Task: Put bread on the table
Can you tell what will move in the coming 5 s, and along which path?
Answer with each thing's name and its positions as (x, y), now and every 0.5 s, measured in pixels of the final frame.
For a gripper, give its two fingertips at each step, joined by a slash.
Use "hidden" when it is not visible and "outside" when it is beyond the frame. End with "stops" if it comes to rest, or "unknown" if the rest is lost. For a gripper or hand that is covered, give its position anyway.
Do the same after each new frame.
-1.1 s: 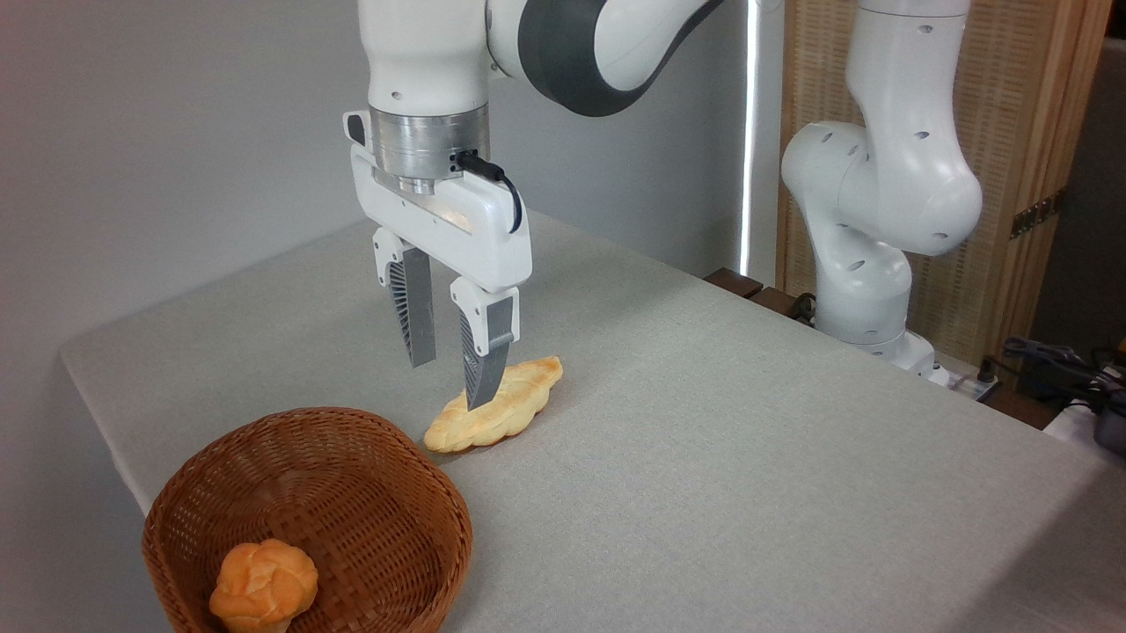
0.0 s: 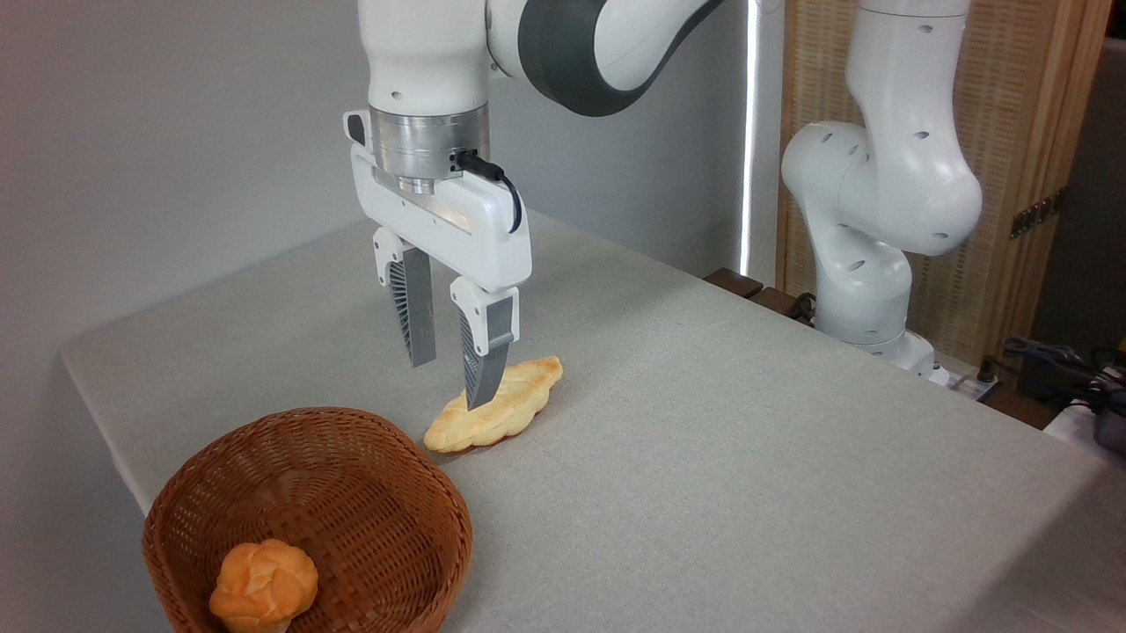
round orange bread roll: (264, 587) (264, 587) (264, 587) (264, 587) (264, 587) (264, 587) (263, 587) (261, 587) (259, 587) (258, 587) (238, 564)
robot gripper: (422, 364)/(477, 408) (408, 381)/(463, 427) (380, 409)/(435, 459) (369, 418)/(423, 469) (368, 419)/(421, 470) (326, 447)/(381, 502) (280, 490)/(336, 549) (251, 533)/(307, 593) (242, 555)/(293, 611) (246, 563)/(290, 613) (234, 542)/(272, 588)

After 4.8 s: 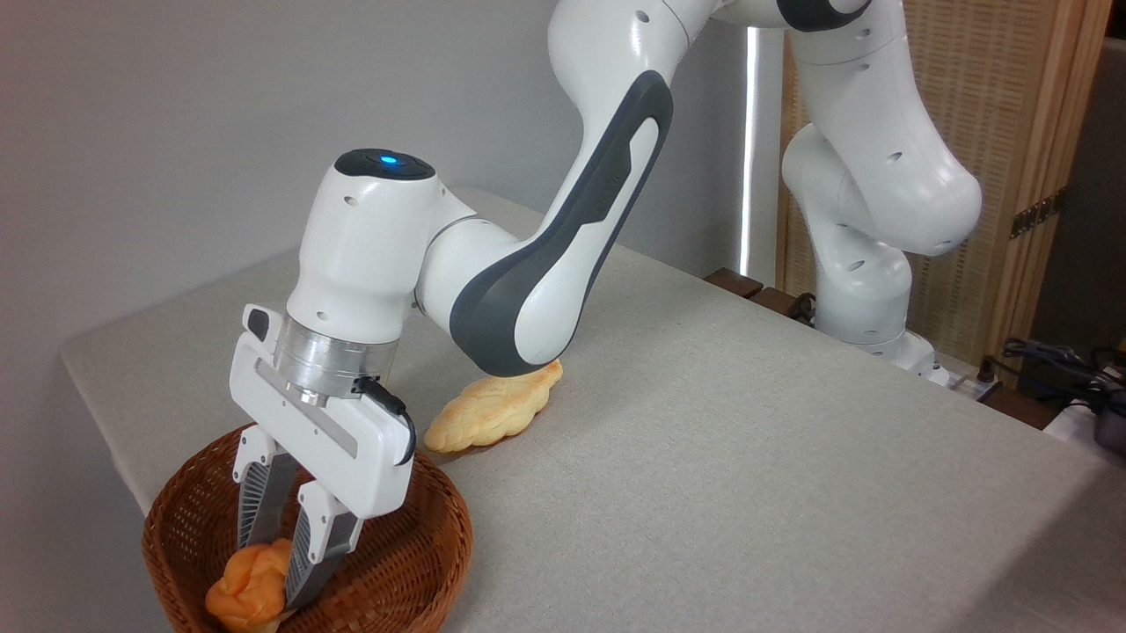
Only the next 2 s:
round orange bread roll: (255, 587) (250, 523) (403, 427) (510, 433) (514, 438)
robot gripper: (248, 566)/(287, 614) (249, 499)/(287, 543) (394, 408)/(438, 443) (493, 417)/(542, 448) (496, 422)/(547, 457)

